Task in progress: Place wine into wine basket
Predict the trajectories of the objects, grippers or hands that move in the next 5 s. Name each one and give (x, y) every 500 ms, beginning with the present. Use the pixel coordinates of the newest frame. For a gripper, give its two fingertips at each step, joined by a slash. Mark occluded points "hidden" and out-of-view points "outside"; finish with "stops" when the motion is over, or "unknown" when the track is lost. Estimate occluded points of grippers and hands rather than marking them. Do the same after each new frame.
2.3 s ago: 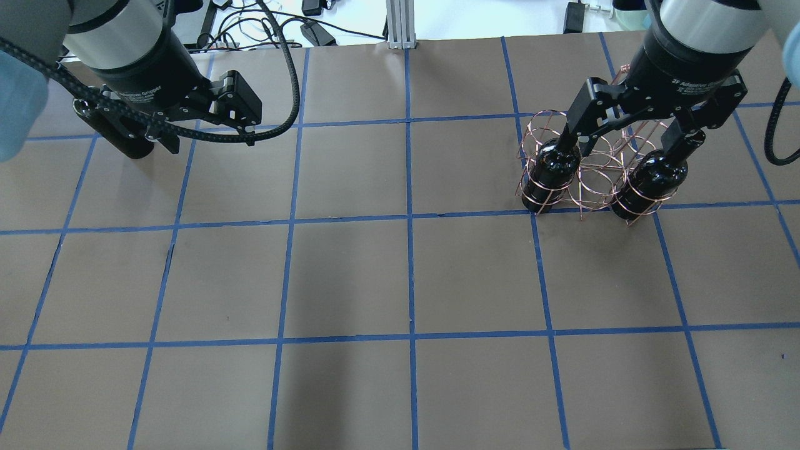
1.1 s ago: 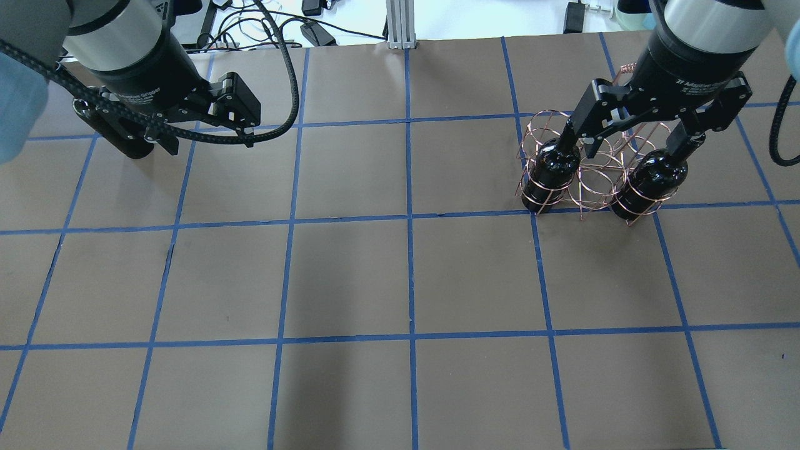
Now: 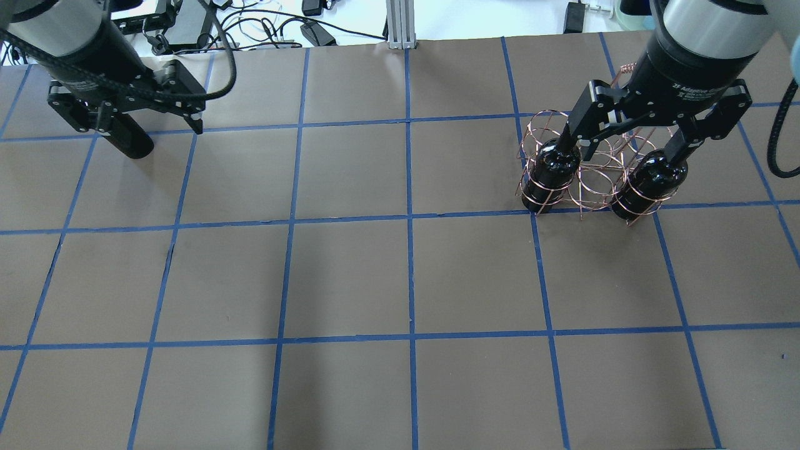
dark wine bottle: (110, 120) (110, 120) (110, 120) (110, 120) (110, 120) (110, 120) (110, 120) (110, 120) (107, 116) (134, 104) (190, 115)
robot's left gripper: (138, 142)/(203, 131) (30, 107)/(94, 97) outside/(55, 75) (26, 73)/(76, 70) (46, 76)/(92, 73) (57, 80)/(93, 78) (55, 81)/(88, 79) (62, 85)/(85, 83) (62, 82)/(78, 81) (82, 67)/(100, 64) (177, 83)/(195, 81)

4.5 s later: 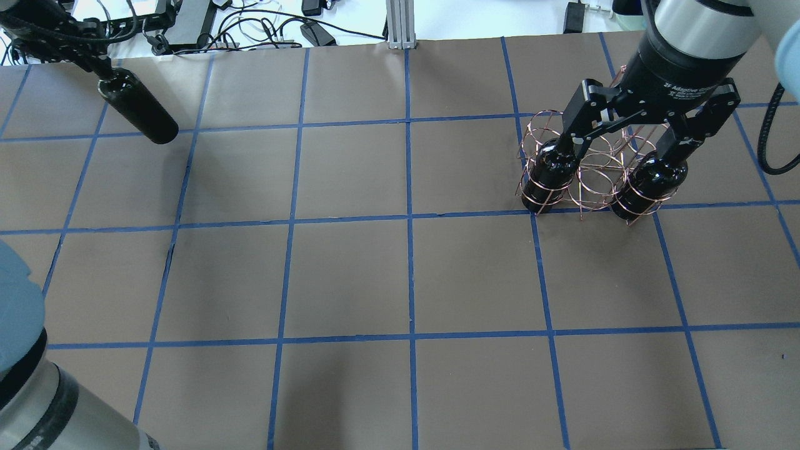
dark wine bottle: (135, 104) (191, 115) (262, 142) (307, 167) (320, 189) (330, 207) stops
robot's left gripper: (85, 67)/(102, 64) (179, 84)/(197, 81) (258, 114)/(277, 111) (311, 147)/(329, 144) (306, 169)/(325, 167) (307, 174)/(326, 171) (301, 181)/(334, 176) (251, 142)/(311, 130) (149, 103)/(212, 89) (93, 115)/(159, 102) (76, 125)/(144, 112)
robot's right gripper: (581, 153)/(657, 153) (581, 154)/(658, 154) (582, 154)/(658, 154) (581, 157)/(658, 158) (581, 163)/(657, 163) (581, 163)/(657, 164) (580, 166)/(656, 166) (572, 167)/(648, 168) (468, 171)/(538, 174) (349, 185)/(413, 191) (307, 197)/(366, 206)

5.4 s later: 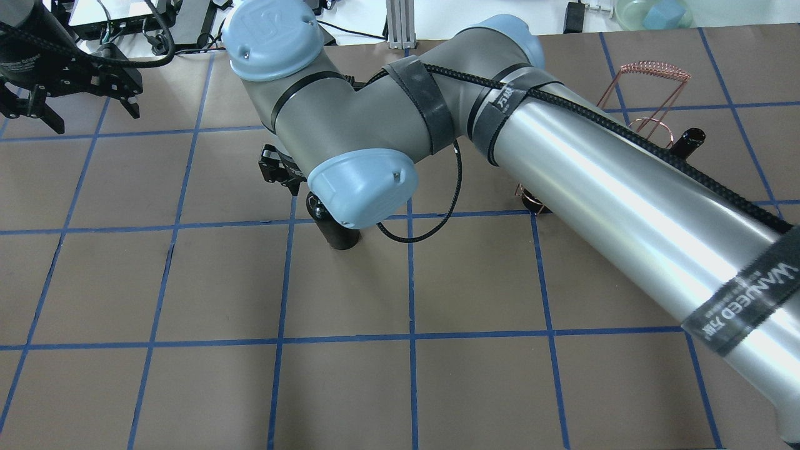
dark wine bottle: (331, 212) (331, 212) (331, 212) (331, 212) (331, 212) (331, 212) (337, 208) (404, 188) (504, 164) (578, 148) (652, 131)
robot's left gripper: (65, 128)/(134, 114) (60, 128)/(130, 114) (59, 128)/(128, 114) (59, 128)/(129, 114) (60, 130)/(130, 115) (60, 130)/(129, 116) (64, 130)/(133, 116) (85, 128)/(153, 115) (143, 125)/(209, 116) (183, 140)/(247, 130) (199, 148)/(262, 135)
robot's right gripper: (300, 191)/(357, 200) (297, 187)/(352, 195) (302, 187)/(351, 194) (306, 180)/(348, 187) (310, 184)/(342, 189) (317, 186)/(336, 189) (320, 182)/(339, 186) (373, 152)/(394, 156) (539, 119)/(565, 121) (668, 97)/(696, 98) (687, 68)/(714, 70)

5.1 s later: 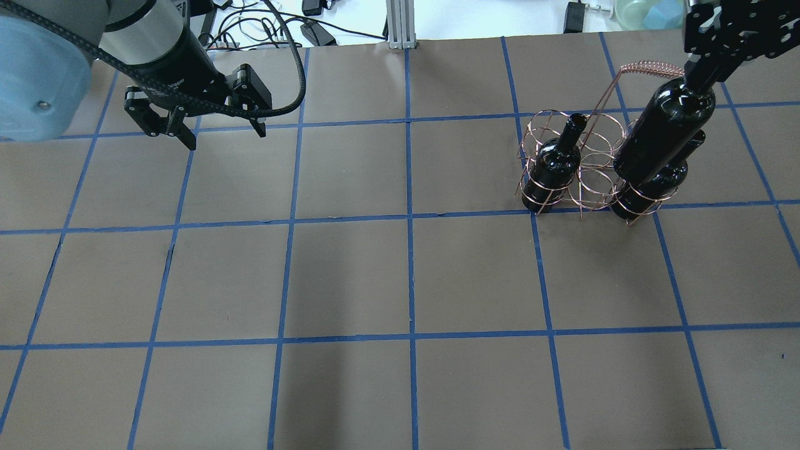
dark wine bottle: (664, 129) (648, 131) (633, 133) (624, 135) (621, 140) (614, 151) (608, 161) (606, 166) stops
robot's left gripper: (199, 149)/(262, 136) (198, 153)/(261, 143) (187, 157)/(252, 157) (177, 156)/(242, 159) (184, 158)/(249, 159) stops
robot's right gripper: (683, 67)/(709, 70) (660, 78)/(684, 80) (652, 84)/(674, 87) (643, 88)/(666, 91) (639, 93)/(662, 96) (632, 102)/(653, 104) (623, 119)/(643, 121) (621, 128)/(642, 130) (621, 132)/(642, 134) (616, 98)/(675, 106) (539, 115)/(607, 125)

